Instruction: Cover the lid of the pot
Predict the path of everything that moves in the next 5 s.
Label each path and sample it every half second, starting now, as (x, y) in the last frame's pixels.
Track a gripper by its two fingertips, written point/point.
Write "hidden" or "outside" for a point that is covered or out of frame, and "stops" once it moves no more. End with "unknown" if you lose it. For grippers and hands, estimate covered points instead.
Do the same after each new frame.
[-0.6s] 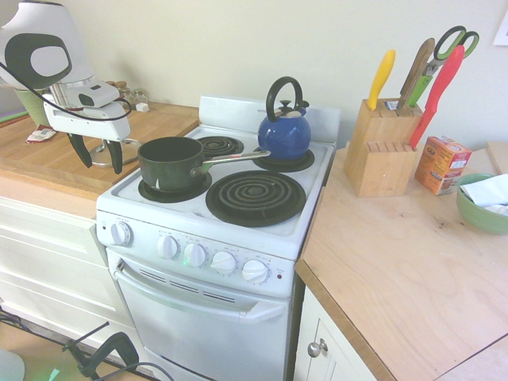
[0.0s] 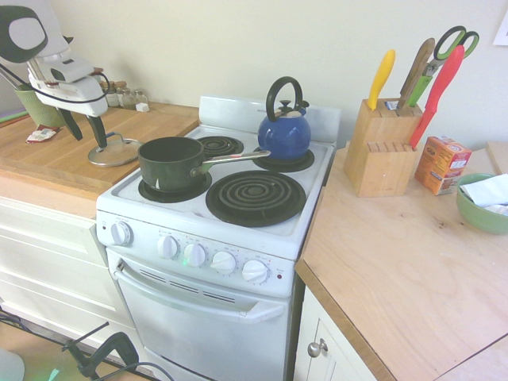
glass pot lid: (115, 152) (115, 152) (115, 152) (115, 152) (115, 152) (115, 150) (115, 145) (115, 139) (131, 110) (166, 118) (173, 134)
gripper: (100, 142)/(79, 135) (109, 136)/(99, 127) (122, 140)/(116, 131) (115, 146)/(109, 138) (115, 146)/(110, 140) (115, 144)/(113, 141) (115, 142)/(114, 142) (112, 128)/(112, 128) (131, 95)/(131, 95) (174, 109)/(174, 109) (172, 124)/(172, 124)

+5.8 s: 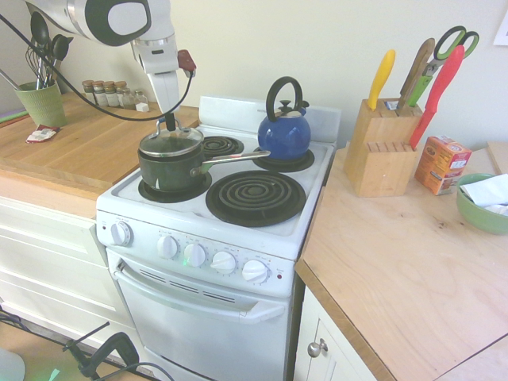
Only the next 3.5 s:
gripper: (172, 126)/(172, 126) (175, 131)/(175, 131) (164, 132)/(164, 132) (163, 135)/(163, 135) (159, 128)/(159, 128) (166, 126)/(166, 126) (165, 134)/(165, 134) (166, 136)/(166, 136)

